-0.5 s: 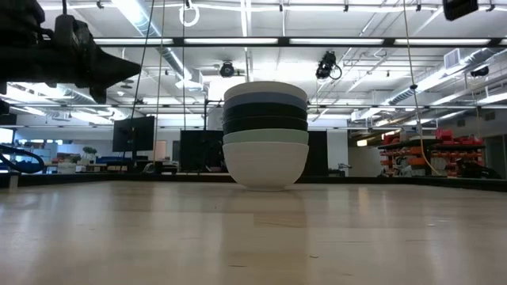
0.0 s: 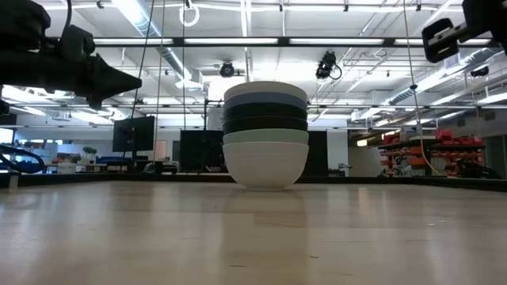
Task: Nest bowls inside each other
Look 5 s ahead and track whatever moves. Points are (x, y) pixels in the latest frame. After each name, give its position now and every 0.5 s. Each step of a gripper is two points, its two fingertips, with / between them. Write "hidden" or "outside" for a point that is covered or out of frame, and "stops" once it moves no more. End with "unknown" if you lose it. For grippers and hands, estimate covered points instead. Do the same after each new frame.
right gripper: outside outside outside outside outside outside (427, 31)/(434, 25) (424, 49)/(431, 44) stops

